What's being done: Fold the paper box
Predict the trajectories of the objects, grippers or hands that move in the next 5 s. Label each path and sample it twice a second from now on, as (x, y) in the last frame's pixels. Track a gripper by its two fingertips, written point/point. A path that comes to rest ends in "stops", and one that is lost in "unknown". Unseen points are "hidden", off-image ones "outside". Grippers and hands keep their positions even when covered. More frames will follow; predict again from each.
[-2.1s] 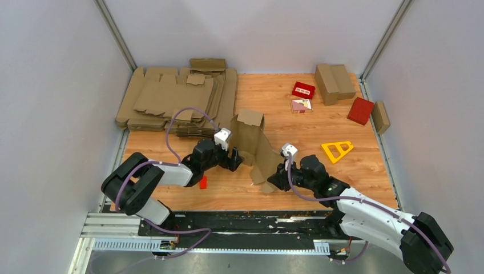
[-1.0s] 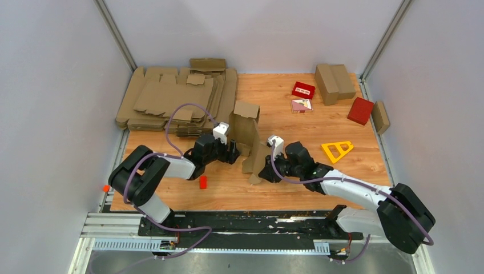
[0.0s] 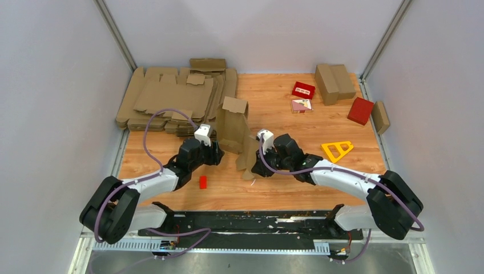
brown cardboard box blank: (237, 135) (236, 136) (235, 135) (236, 133) (237, 134) (237, 134) (237, 134) (237, 134) (236, 140) (234, 145) (233, 146)
robot's left gripper: (214, 150)/(224, 152) (227, 156)/(229, 156) (233, 147)/(234, 147) (233, 146)/(234, 146) (231, 145)/(233, 146) (231, 145)/(233, 145) (231, 145)/(233, 146) (231, 145)/(233, 146) (232, 145)/(233, 146) (233, 151)/(234, 152) (235, 150)/(236, 151)
robot's right gripper: (252, 170)/(253, 169) (252, 172)/(253, 171) (243, 173)/(247, 169) (242, 173)/(255, 161) (246, 169)/(260, 154) (263, 121)/(283, 111) (254, 105)/(267, 107) (234, 114)/(236, 115) (236, 135)/(237, 135) (240, 144)/(241, 144) (239, 144)/(241, 144)

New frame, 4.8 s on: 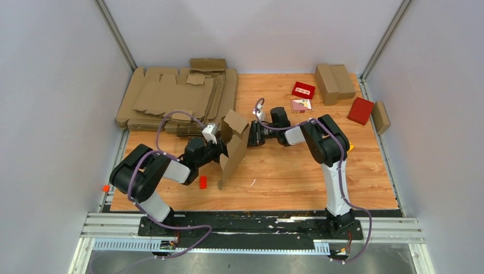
brown cardboard box blank: (234, 146) (233, 146) (232, 146) (231, 146) (232, 146) (232, 145) (233, 149) (235, 153) (236, 156) stops
robot's left gripper: (234, 150)/(236, 151) (234, 151)/(236, 151) (224, 147)/(229, 148) (221, 148)/(222, 148) (228, 150)/(229, 150) (223, 146)/(223, 146) (226, 153)/(226, 153) (235, 156)/(235, 156) (236, 155)/(236, 155) (224, 150)/(224, 150) (204, 147)/(214, 148)
robot's right gripper: (240, 144)/(241, 144) (239, 144)/(241, 144) (239, 140)/(241, 141) (236, 138)/(238, 138) (236, 138)/(238, 138) (234, 140)/(236, 140) (234, 144)/(235, 143) (237, 153)/(238, 152) (240, 150)/(242, 149) (254, 138)/(259, 138) (257, 137)/(270, 130)

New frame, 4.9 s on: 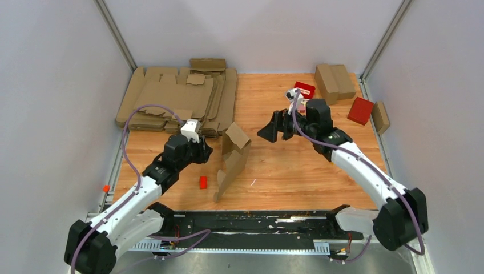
brown cardboard box blank: (234, 157) (233, 157) (240, 146) (242, 146) (254, 140) (255, 140) (255, 140) (254, 140) (250, 140) stops
robot's left gripper: (206, 148)/(212, 149) (212, 139)/(224, 144) (226, 135)/(226, 135) (223, 145)/(228, 144) (225, 155)/(238, 152) (230, 161)/(237, 160) (222, 157)/(222, 157) (225, 164)/(225, 164) (234, 163)/(234, 163) stops
robot's right gripper: (258, 133)/(271, 127) (257, 156)/(270, 146) (262, 156)/(276, 146) (271, 151)/(288, 141) (274, 156)/(292, 147) (276, 162)/(295, 157) (291, 160)/(292, 160) (272, 156)/(272, 156) (262, 159)/(263, 159) (259, 162)/(260, 162) (264, 159)/(265, 159)

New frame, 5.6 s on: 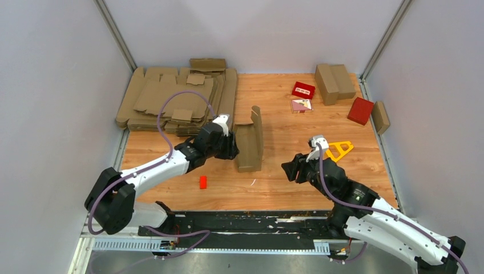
brown cardboard box blank: (249, 143) (252, 145) (261, 150) (265, 151) (265, 151) (265, 148) (265, 148) (262, 148) (261, 148) (263, 152) (263, 158)
robot's left gripper: (230, 150)/(239, 152) (236, 155)/(243, 156) (254, 176)/(262, 176) (273, 175)/(283, 176) (228, 151)/(240, 152) (231, 146)/(242, 150) (234, 149)/(244, 153) (231, 148)/(236, 150) (229, 146)/(230, 146) (230, 151)/(230, 151) (224, 163)/(230, 164)
robot's right gripper: (282, 165)/(291, 163) (278, 173)/(295, 168) (284, 174)/(302, 170) (294, 169)/(316, 172) (282, 170)/(301, 176) (274, 168)/(288, 174) (284, 166)/(295, 167) (277, 168)/(291, 168) (278, 169)/(292, 169) (277, 167)/(296, 165) (281, 171)/(298, 169)

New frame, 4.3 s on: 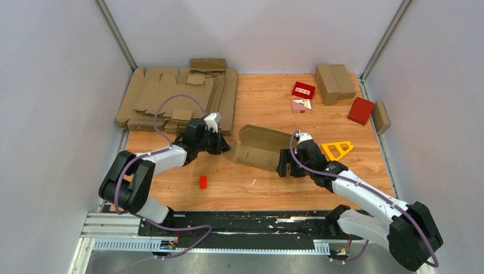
brown cardboard box blank: (263, 149) (263, 157) (264, 159) (264, 160) (263, 161) (264, 162) (265, 160) (266, 158) stops
robot's left gripper: (231, 148)/(231, 148) (227, 165)/(229, 165) (229, 145)/(229, 145) (240, 147)/(240, 147) (242, 158)/(242, 158) (240, 157)/(240, 157) (242, 163)/(242, 163) (245, 165)/(245, 165) (242, 163)/(242, 163) (240, 176)/(240, 176) (243, 178)/(243, 178)
robot's right gripper: (277, 170)/(295, 168) (279, 167)/(297, 165) (282, 172)/(297, 170) (282, 173)/(295, 171) (287, 174)/(290, 174) (290, 173)/(291, 173) (293, 171)/(294, 171) stops

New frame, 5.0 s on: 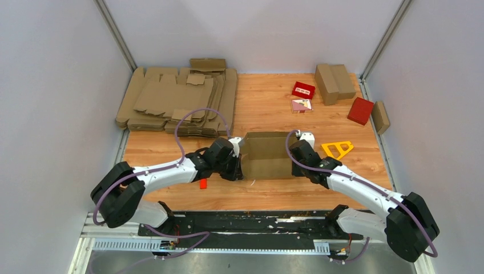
robot's left gripper: (243, 178)/(243, 178) (247, 169)/(247, 169) (233, 169)/(243, 170) (236, 169)/(242, 170) (238, 172)/(238, 172) (252, 172)/(252, 172) (231, 165)/(249, 171) (227, 170)/(240, 168) (241, 167)/(248, 164) (246, 166)/(256, 166) (246, 166)/(254, 167)

